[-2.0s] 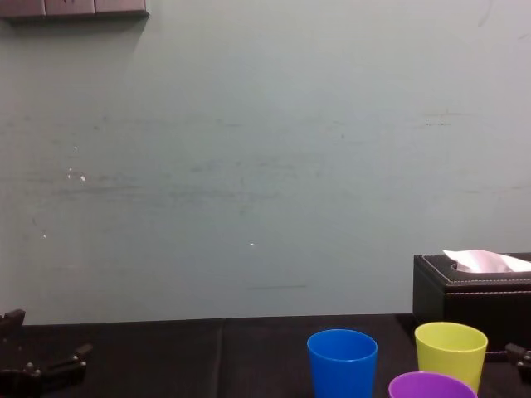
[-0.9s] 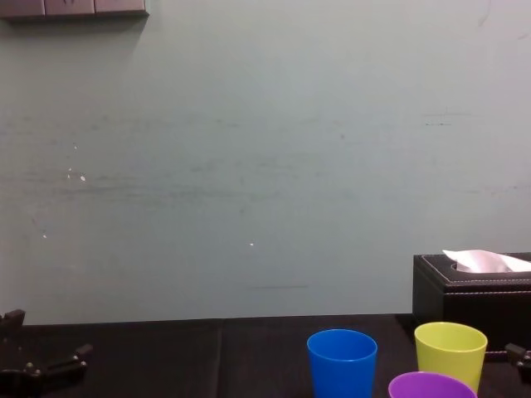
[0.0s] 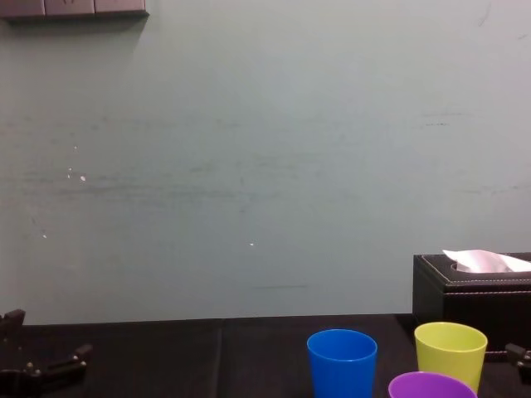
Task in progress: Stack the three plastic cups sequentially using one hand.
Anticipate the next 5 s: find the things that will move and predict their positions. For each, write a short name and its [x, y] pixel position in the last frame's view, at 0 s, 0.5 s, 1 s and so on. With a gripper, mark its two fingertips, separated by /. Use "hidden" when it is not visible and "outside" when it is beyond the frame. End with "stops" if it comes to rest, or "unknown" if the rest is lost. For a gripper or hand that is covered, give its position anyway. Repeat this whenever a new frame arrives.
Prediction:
right gripper: [509, 352]/[529, 322] [512, 331]/[529, 300] [499, 331]/[529, 299] [485, 331]/[529, 298] [468, 359]/[520, 331] [454, 396]/[503, 387] [463, 396]/[512, 388] [437, 396]/[488, 389] [418, 396]/[469, 388] [404, 396]/[455, 383] [396, 396]/[445, 383]

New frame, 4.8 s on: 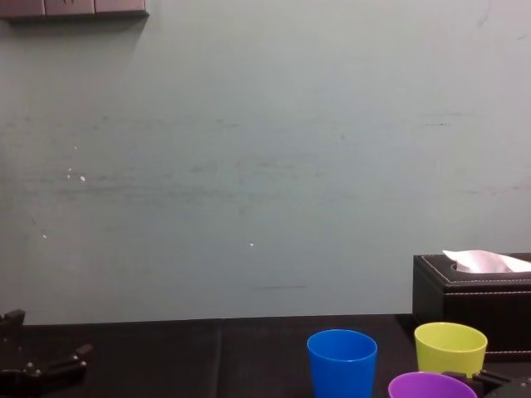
purple plastic cup: [432, 391] [432, 391] [432, 390] [431, 384] [429, 353] [420, 304] [401, 279] [377, 279] [356, 284] [345, 289] [342, 294]
right gripper: [396, 396]/[446, 381] [397, 396]/[443, 385] [398, 396]/[440, 387] [397, 396]/[440, 375] [396, 349]/[439, 322] [388, 287]/[431, 265] [371, 260]/[412, 242] [347, 262]/[387, 243] [327, 267]/[367, 248] [317, 273]/[356, 253] [314, 278]/[353, 257]

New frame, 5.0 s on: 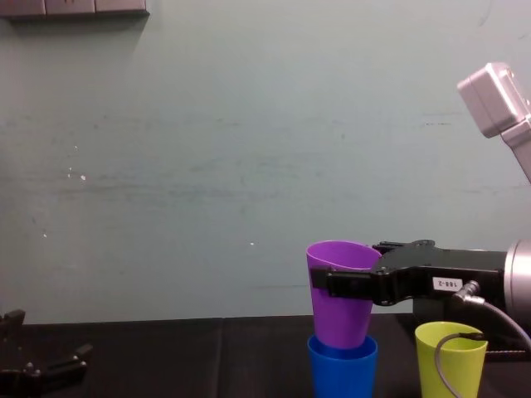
purple plastic cup: [342, 294] [341, 302] [345, 308] [344, 327] [343, 347] [342, 358] stops
right gripper: [314, 278]/[353, 257] [313, 285]/[352, 265] [316, 294]/[355, 272] [315, 294]/[358, 270] [314, 295]/[360, 267] [319, 291]/[368, 260] [386, 303]/[441, 269] [473, 343]/[529, 310] [478, 370]/[529, 340] [482, 391]/[529, 364] [471, 393]/[523, 366]

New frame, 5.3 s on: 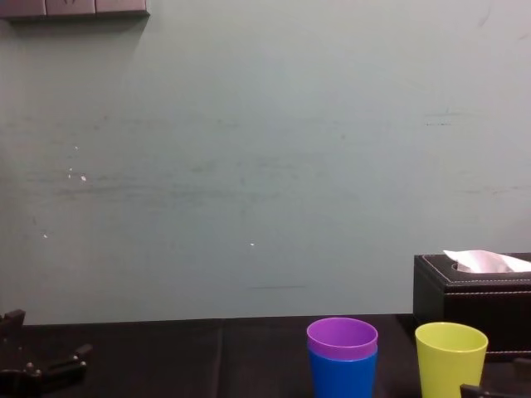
yellow-green plastic cup: [451, 363] [451, 363] [451, 363] [451, 363] [450, 363] [450, 362] [450, 362] [452, 346] [440, 307] [417, 260] [377, 250]
right gripper: [464, 395]/[517, 368] [447, 390]/[498, 364] [435, 381]/[484, 356] [426, 376]/[474, 350] [418, 371]/[466, 345] [417, 369]/[463, 346] [419, 368]/[460, 348] [420, 345]/[461, 326] [407, 301]/[449, 284] [384, 254]/[426, 237] [346, 244]/[387, 228]

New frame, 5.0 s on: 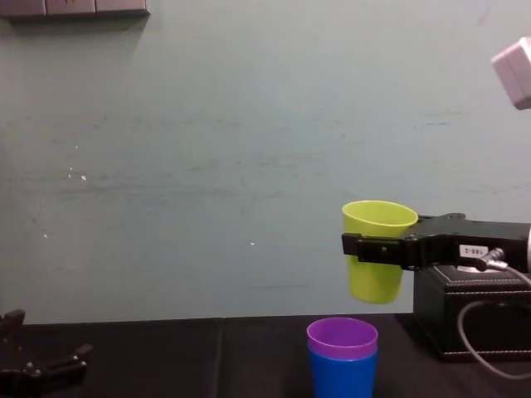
yellow-green plastic cup: [377, 250] [353, 256] [346, 269] [343, 281] [346, 288] [346, 299] [344, 320] [342, 342] [341, 351] stops
right gripper: [346, 244]/[387, 228] [321, 250]/[363, 233] [314, 263]/[357, 245] [311, 274]/[354, 256] [313, 281]/[357, 263] [315, 283]/[359, 264] [315, 283]/[361, 261] [316, 282]/[364, 258] [354, 286]/[406, 259] [434, 310]/[491, 282] [487, 362]/[529, 330]

